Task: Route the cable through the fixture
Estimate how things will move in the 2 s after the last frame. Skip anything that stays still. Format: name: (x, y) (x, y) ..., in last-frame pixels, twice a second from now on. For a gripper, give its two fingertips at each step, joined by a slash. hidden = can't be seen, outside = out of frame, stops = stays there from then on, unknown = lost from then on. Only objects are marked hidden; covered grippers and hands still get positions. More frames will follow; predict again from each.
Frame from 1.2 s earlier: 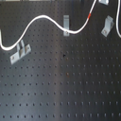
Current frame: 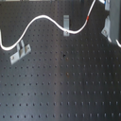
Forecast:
white cable: (62, 28) (64, 30) stops
robot gripper: (107, 10)/(108, 9) (107, 19)/(108, 18) (105, 19)/(106, 17) (103, 18)/(104, 17) (100, 17)/(101, 16)

